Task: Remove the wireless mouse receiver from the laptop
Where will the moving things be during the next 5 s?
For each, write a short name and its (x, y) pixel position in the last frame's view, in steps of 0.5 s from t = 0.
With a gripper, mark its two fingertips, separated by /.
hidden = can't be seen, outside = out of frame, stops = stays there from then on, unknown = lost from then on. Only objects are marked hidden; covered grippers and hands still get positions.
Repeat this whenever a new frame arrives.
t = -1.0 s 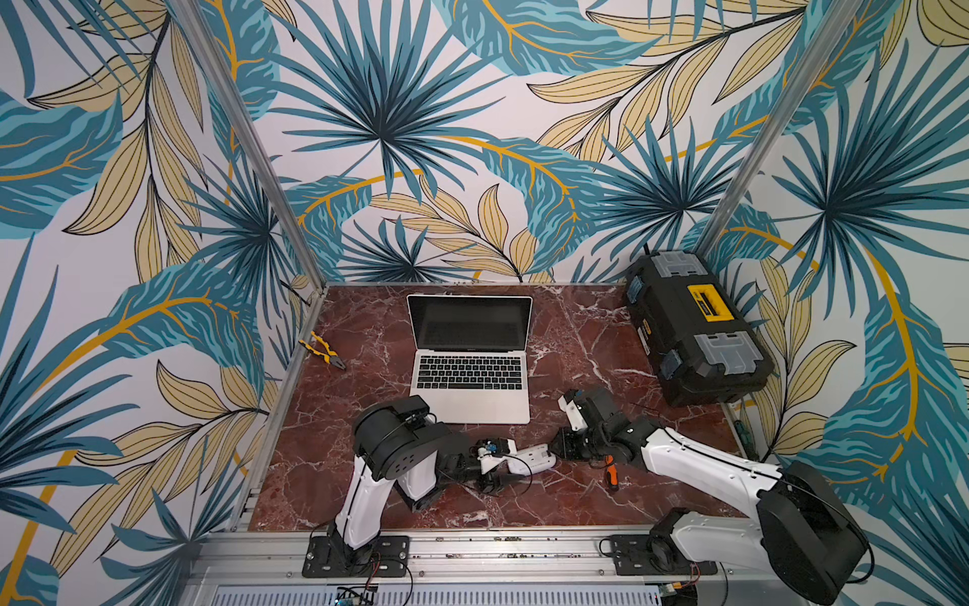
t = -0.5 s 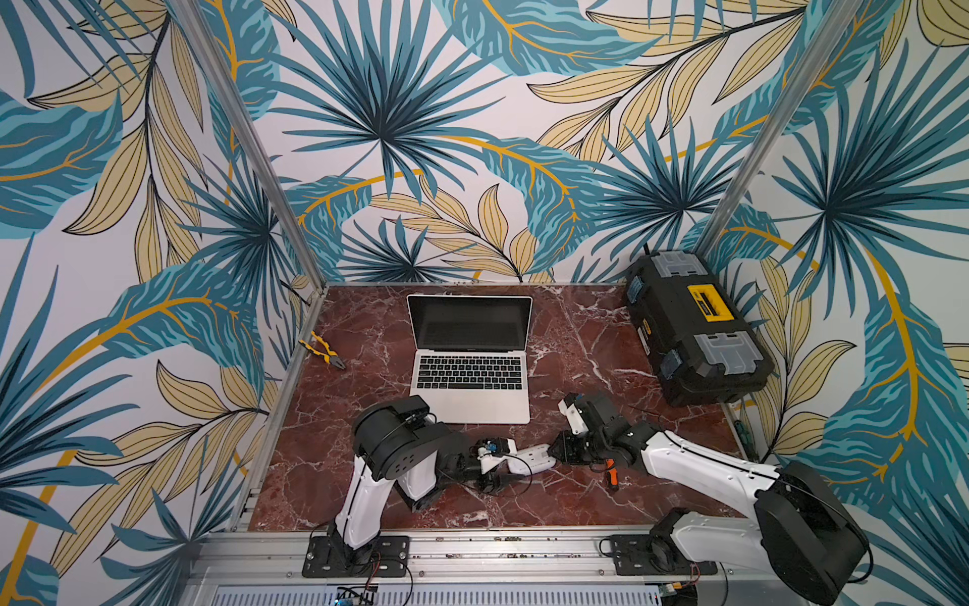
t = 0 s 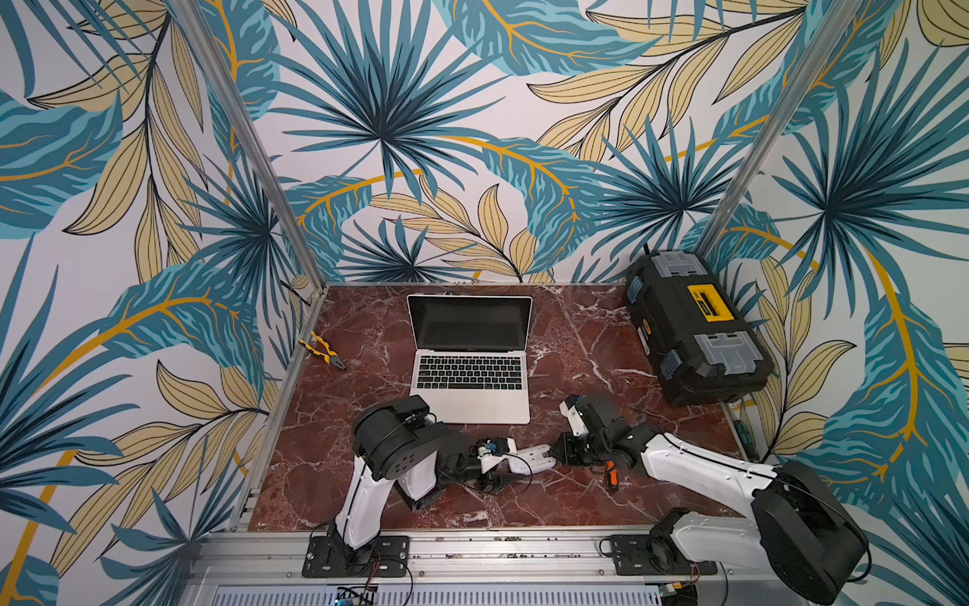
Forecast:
silver wireless mouse: (531, 459) (531, 459) (531, 458) (528, 448) (535, 436) (536, 444) (536, 450) (536, 450) (534, 453) (529, 459) (541, 407)
left gripper: (524, 477)/(518, 453) (524, 477)/(518, 453) (524, 476)/(518, 451) (522, 465)/(515, 442) (530, 450)/(521, 432) (529, 455)/(521, 439) (528, 459)/(521, 444) (528, 459)/(521, 443) (521, 448)/(515, 433) (492, 402)/(486, 395) (464, 393)/(456, 391)
right gripper: (547, 454)/(547, 450) (547, 454)/(547, 450) (545, 427)/(545, 423) (539, 421)/(541, 417) (544, 436)/(549, 427) (545, 459)/(550, 434) (532, 467)/(538, 441) (522, 464)/(530, 443) (521, 464)/(528, 444) (521, 465)/(528, 445) (539, 417)/(551, 402)

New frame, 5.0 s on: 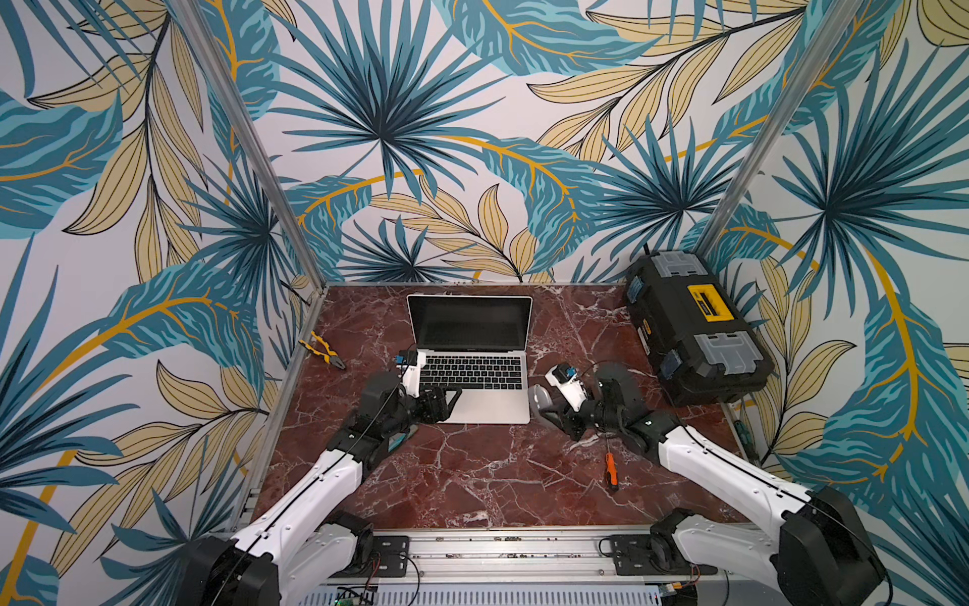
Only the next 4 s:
left gripper: (462, 392)/(454, 391) (451, 401)/(444, 400) (449, 404)/(442, 401) (448, 406)/(441, 403) (436, 399)/(411, 398) (420, 391)/(369, 391) (415, 379)/(361, 375) (409, 368)/(360, 358) (410, 368)/(362, 358)
right gripper: (541, 414)/(553, 398) (553, 405)/(565, 394) (555, 405)/(566, 394) (563, 403)/(574, 391) (592, 394)/(617, 388) (618, 400)/(667, 401) (627, 393)/(679, 396) (633, 377)/(686, 383) (631, 377)/(686, 383)

